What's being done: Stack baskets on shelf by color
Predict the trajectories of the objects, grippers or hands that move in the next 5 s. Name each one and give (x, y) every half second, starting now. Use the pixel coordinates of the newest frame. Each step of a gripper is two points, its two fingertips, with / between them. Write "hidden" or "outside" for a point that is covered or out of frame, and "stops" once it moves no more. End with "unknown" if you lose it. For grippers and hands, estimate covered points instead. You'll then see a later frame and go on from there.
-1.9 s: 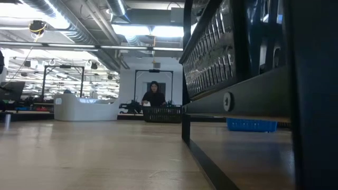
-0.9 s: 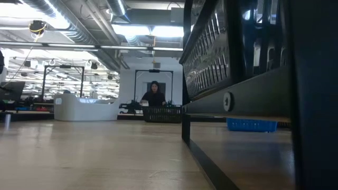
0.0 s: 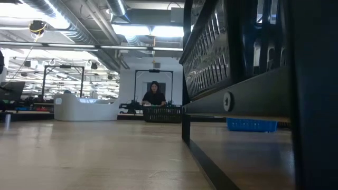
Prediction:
robot's left gripper: outside outside outside (85, 7)/(85, 2) (16, 15)/(17, 11) outside outside outside outside outside (51, 65)/(51, 65)

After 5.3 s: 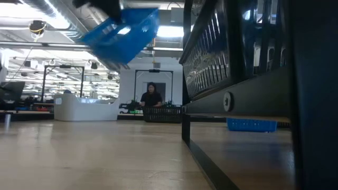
blue plastic basket: (121, 35) (155, 13) (163, 11) (164, 13) (163, 14) (162, 15) (167, 14) (178, 7) hidden hidden hidden
robot's left gripper: (122, 25)/(122, 25) outside outside outside outside outside outside outside outside outside outside

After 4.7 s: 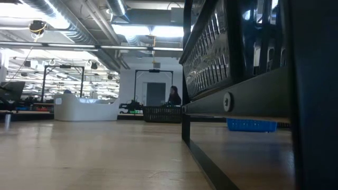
robot's left gripper: outside outside outside outside outside outside outside (148, 24)/(148, 22) (147, 67)/(146, 66) (147, 100)/(145, 100) (147, 107)/(145, 107)

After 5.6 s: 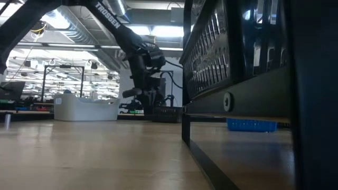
black slotted basket: (163, 115) (171, 76) (190, 44) (202, 28) (203, 26) (202, 27) (202, 27) (201, 26) (201, 26) (203, 26) (205, 26)
robot's left gripper: (150, 111)/(150, 111) (154, 78)/(154, 78) (177, 45)/(177, 45) (181, 34)/(181, 34) (181, 32)/(181, 32) (180, 35)/(180, 35) (180, 34)/(180, 34) (180, 32)/(180, 32) (182, 32)/(182, 32) (183, 29)/(183, 31) (185, 28)/(184, 30)
robot's right gripper: outside outside outside outside (211, 13)/(212, 12) (207, 8)/(208, 7) (206, 9)/(207, 9) (210, 19)/(211, 18) (210, 22)/(210, 22) stops

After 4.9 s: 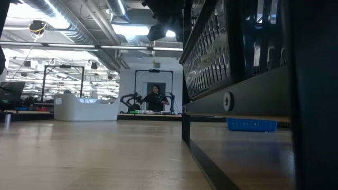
black slotted basket: (204, 26) (206, 28) (209, 29) hidden hidden hidden hidden hidden (234, 29) (236, 31) (233, 29)
black metal and wood shelf: (269, 79) (269, 79) (269, 79) (269, 79) (269, 79) (269, 79) (269, 79) (261, 83) (252, 88) stops
robot's left gripper: (184, 29)/(183, 31) (191, 24)/(190, 27) (190, 32)/(190, 34) (163, 22)/(162, 23) (135, 11)/(135, 11) (129, 13)/(129, 14) stops
robot's right gripper: (210, 22)/(210, 22) (214, 26)/(214, 26) (215, 25)/(215, 25) (234, 10)/(234, 10) outside outside outside outside (257, 8)/(262, 12) (257, 2)/(263, 6) (256, 2)/(263, 7)

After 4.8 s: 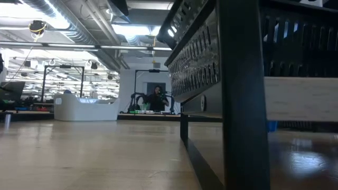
black slotted basket: (232, 27) (234, 32) (236, 36) (238, 40) (237, 41) (237, 41) (237, 44) (237, 45) stops
robot's left gripper: (129, 13)/(129, 14) (129, 13)/(129, 14) (129, 13)/(129, 14) (129, 13)/(129, 14) (129, 13)/(129, 14) (130, 13)/(129, 13) (130, 13)/(129, 13) (128, 14)/(127, 14) (128, 15)/(127, 14) (128, 15)/(127, 14) (116, 11)/(115, 9)
robot's right gripper: (259, 4)/(261, 5) (255, 0)/(263, 6) outside outside outside outside outside (262, 1)/(262, 1) (230, 5)/(230, 5) (228, 32)/(228, 32) (239, 4)/(239, 4)

